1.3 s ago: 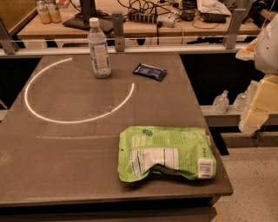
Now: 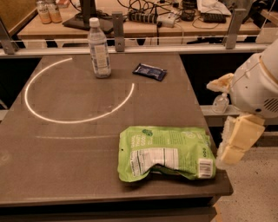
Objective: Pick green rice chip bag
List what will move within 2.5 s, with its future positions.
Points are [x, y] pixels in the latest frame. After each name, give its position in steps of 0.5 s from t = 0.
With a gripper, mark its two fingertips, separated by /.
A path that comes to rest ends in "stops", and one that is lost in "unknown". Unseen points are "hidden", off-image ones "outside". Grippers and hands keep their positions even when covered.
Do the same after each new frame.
green rice chip bag: [167, 153] [167, 153] [167, 153] [163, 157] [159, 158] [157, 158]
robot gripper: [208, 86]/[221, 166] [198, 100]/[205, 179] [189, 114]/[189, 192] [175, 130]/[175, 185] [167, 137]/[168, 177] [165, 138]/[166, 171]

